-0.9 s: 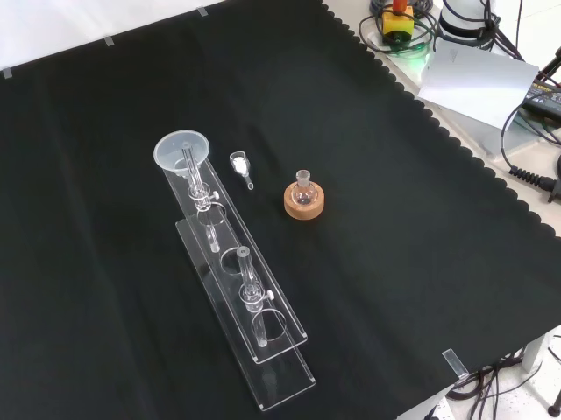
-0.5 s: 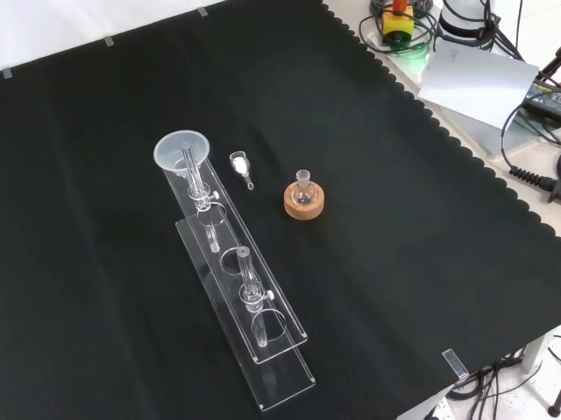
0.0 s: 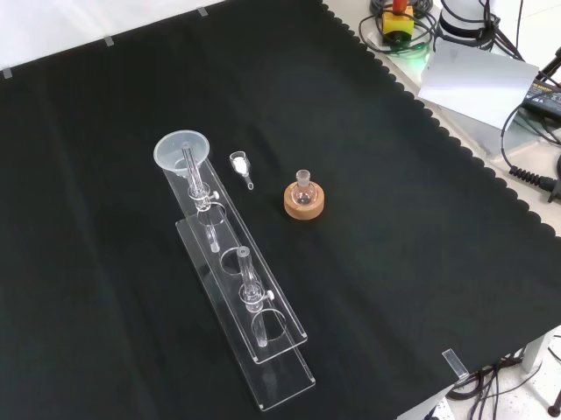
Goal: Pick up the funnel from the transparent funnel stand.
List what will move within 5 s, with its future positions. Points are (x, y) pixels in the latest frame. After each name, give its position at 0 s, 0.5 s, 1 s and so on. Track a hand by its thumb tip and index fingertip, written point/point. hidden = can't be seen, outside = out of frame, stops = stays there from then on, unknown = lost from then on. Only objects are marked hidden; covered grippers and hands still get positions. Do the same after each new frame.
white robot hand: outside outside outside (206, 33)/(139, 22) (206, 66)/(134, 60) (209, 112)/(130, 113) (222, 139)/(136, 146) (230, 151)/(143, 161) (230, 155)/(145, 165) (227, 157)/(142, 168) (224, 158)/(139, 171)

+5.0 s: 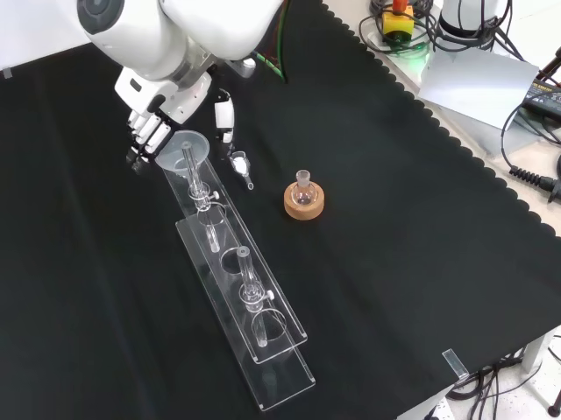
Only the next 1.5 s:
translucent plastic funnel: (181, 154) (181, 154) (185, 152) (181, 138)
white robot hand: (224, 158)/(139, 171) (223, 160)/(137, 173) (224, 157)/(146, 172) (219, 144)/(139, 156)

